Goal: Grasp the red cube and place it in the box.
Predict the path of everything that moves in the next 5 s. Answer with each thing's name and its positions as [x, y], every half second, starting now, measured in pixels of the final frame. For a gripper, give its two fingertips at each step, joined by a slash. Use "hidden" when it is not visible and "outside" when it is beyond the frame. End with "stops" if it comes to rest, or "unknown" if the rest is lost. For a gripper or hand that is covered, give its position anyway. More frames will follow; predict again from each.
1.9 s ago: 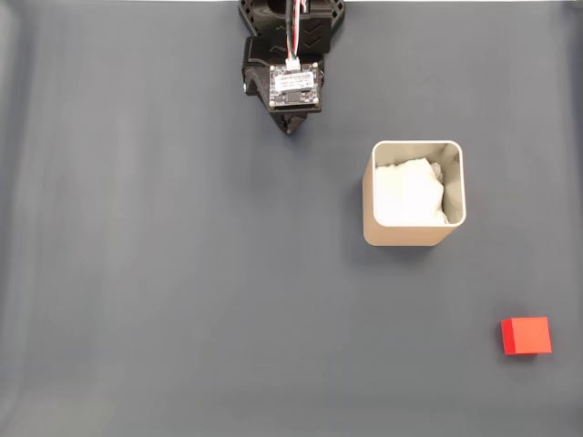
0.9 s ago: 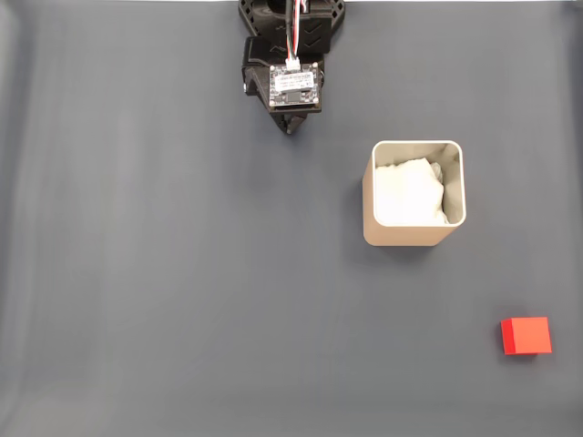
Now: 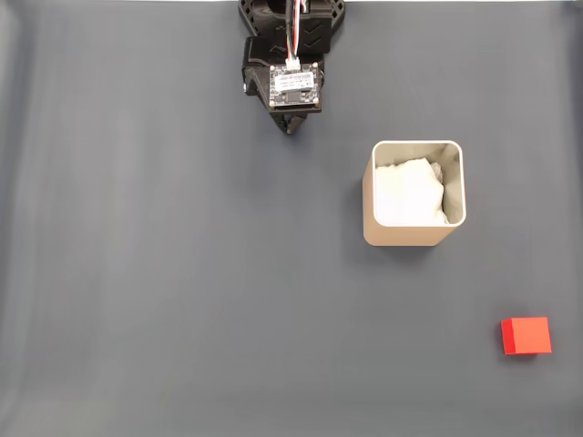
black robot gripper: [287, 134]/[291, 134] [287, 134]/[291, 134] [287, 134]/[291, 134] [287, 134]/[291, 134] [287, 134]/[291, 134] [281, 152]/[285, 154] [274, 169]/[279, 170] [287, 172]/[295, 173] [348, 183]/[356, 181] [425, 193]/[432, 189] [452, 216]/[472, 203]

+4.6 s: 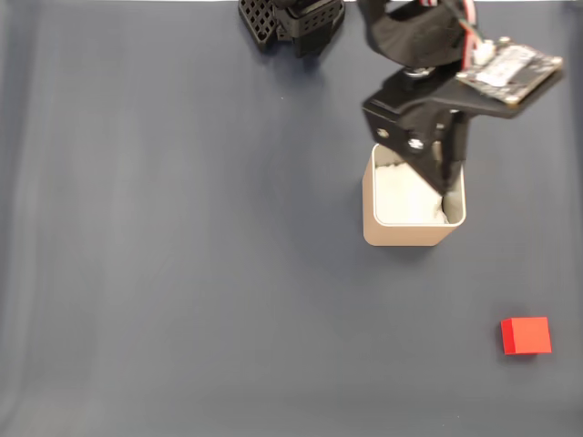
black robot gripper: [444, 195]/[450, 190] [454, 221]/[478, 207] [465, 247]/[506, 223] [478, 275]/[530, 243] [486, 301]/[542, 266] [486, 321]/[543, 285] [489, 337]/[546, 302] [498, 345]/[552, 309] [503, 352]/[555, 315] [501, 354]/[552, 318] [501, 354]/[537, 325]

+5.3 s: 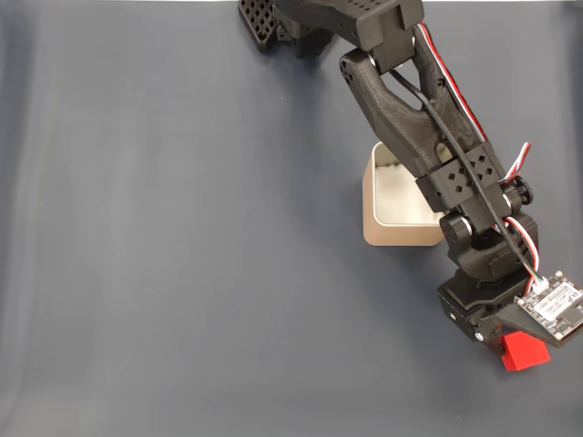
red cube: [525, 350] [525, 352] [523, 350] [516, 332] [500, 293] [471, 247] [442, 201] [422, 174] [414, 173] [415, 175] [417, 179]
black robot gripper: [501, 354]/[529, 329] [500, 355]/[527, 331] [497, 351]/[524, 328] [490, 332]/[518, 308] [472, 294]/[503, 268] [443, 250]/[477, 223] [415, 205]/[451, 177] [394, 178]/[432, 150] [388, 177]/[424, 149] [388, 178]/[424, 150] [392, 181]/[446, 140]

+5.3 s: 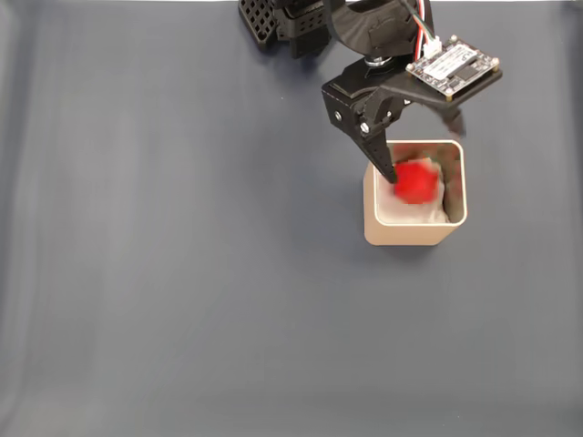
red cube: [415, 182] [396, 187] stops
black robot gripper: [394, 182]/[460, 133] [395, 182]/[480, 115] [394, 184]/[481, 116] [382, 188]/[453, 134] [348, 198]/[384, 172] [318, 201]/[325, 200] [301, 184]/[307, 183] [283, 166]/[289, 167] [282, 150]/[287, 152] [282, 138]/[287, 139] [280, 133]/[285, 134]

